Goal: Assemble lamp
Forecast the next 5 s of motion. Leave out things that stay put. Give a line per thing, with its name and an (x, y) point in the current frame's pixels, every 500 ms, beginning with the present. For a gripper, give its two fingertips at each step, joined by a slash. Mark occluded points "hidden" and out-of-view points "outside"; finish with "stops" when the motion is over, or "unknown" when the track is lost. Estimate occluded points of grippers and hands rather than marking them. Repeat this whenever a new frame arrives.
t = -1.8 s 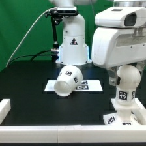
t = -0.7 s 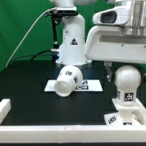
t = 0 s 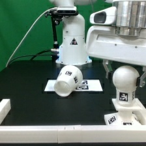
robot gripper: (110, 79)/(138, 86) (117, 78)/(134, 87) (118, 78)/(136, 88) (112, 80)/(145, 86) (110, 80)/(145, 81) (114, 80)/(143, 78) (119, 82)/(140, 76) (119, 82)/(140, 77) (116, 81)/(143, 79) (110, 78)/(139, 82) (112, 76)/(136, 82)

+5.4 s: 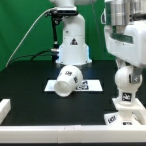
white lamp bulb: (128, 85) (127, 85) (126, 85) (125, 85) (123, 85) stops
white lamp base: (125, 117) (124, 116) (123, 116) (122, 116) stops
robot gripper: (122, 74)/(133, 83) (127, 73)/(129, 83) (127, 69)/(128, 78) (125, 63)/(129, 69) (123, 56)/(130, 61) (119, 54)/(127, 58) (99, 50)/(115, 51) (83, 54)/(104, 52) (58, 76)/(83, 76) (51, 78)/(78, 79) (48, 78)/(72, 80)

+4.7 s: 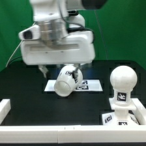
white lamp shade: (68, 80) (68, 80) (68, 80) (68, 80) (68, 80) (68, 80) (68, 80) (68, 80) (67, 79) (72, 69) (74, 58)
robot gripper: (48, 77)/(74, 79) (49, 78)/(71, 81) (49, 80)/(68, 84) (51, 81)/(67, 86) (52, 81)/(69, 86) (52, 83)/(67, 87) (52, 84)/(66, 88) (51, 86)/(64, 89) (52, 83)/(57, 84) (53, 68)/(57, 70) (55, 54)/(59, 54)

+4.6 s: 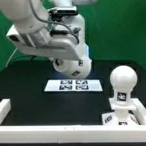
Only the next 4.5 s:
white lamp bulb: (123, 85) (123, 85) (123, 85) (123, 85) (123, 85) (121, 84) hidden (118, 85) stops
white lamp base: (121, 117) (121, 117) (121, 117) (121, 117) (121, 117) (120, 116) (118, 117) (116, 118) stops
white lamp shade: (73, 66) (75, 56) (76, 46) (88, 42) (102, 40) (114, 54) (118, 74) (118, 87) (117, 89) (117, 89)
robot gripper: (54, 64)/(58, 65) (55, 51)/(59, 52) (56, 38)/(61, 38) (67, 32)/(71, 32) (80, 28)/(84, 28) (94, 42)/(98, 42) (99, 55)/(107, 56) (93, 59)/(116, 63) (89, 53)/(123, 56) (89, 43)/(127, 44)

